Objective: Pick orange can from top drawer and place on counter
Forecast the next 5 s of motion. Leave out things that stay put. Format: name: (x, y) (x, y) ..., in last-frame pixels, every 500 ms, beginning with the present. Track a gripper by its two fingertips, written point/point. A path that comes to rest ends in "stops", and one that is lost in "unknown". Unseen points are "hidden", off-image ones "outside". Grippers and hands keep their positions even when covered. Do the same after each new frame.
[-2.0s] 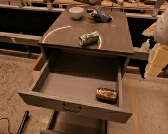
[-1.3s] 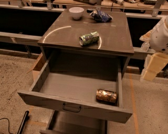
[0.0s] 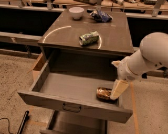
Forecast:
orange can: (107, 94) (107, 95) (107, 95) (107, 95) (107, 94) (107, 94) (107, 93) (107, 91) (107, 86) (110, 82) (115, 76)
robot gripper: (113, 98)/(112, 63) (105, 98)/(106, 65) (101, 98)/(103, 68) (98, 99)/(100, 71) (97, 101)/(99, 75) (99, 102)/(102, 79) (101, 102)/(104, 83) (101, 99)/(104, 85) (102, 93)/(104, 81) (104, 88)/(106, 76) (108, 81)/(110, 69)

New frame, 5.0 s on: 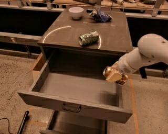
orange can: (115, 76) (121, 66) (126, 56) (129, 51) (130, 47) (128, 44) (123, 39) (120, 36) (117, 33) (113, 33) (111, 33)
robot gripper: (108, 81)/(110, 69) (112, 69)/(114, 59) (117, 58)/(120, 49) (120, 51)/(123, 44) (121, 48)/(124, 41) (119, 45)/(123, 38) (114, 38)/(119, 33) (111, 34)/(116, 29) (109, 32)/(114, 27) (106, 31)/(111, 26) (103, 31)/(109, 26)

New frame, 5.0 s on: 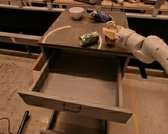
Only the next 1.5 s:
robot gripper: (103, 31)/(109, 26) (102, 31)/(107, 27) (102, 34)/(115, 27) (102, 38)/(124, 28)

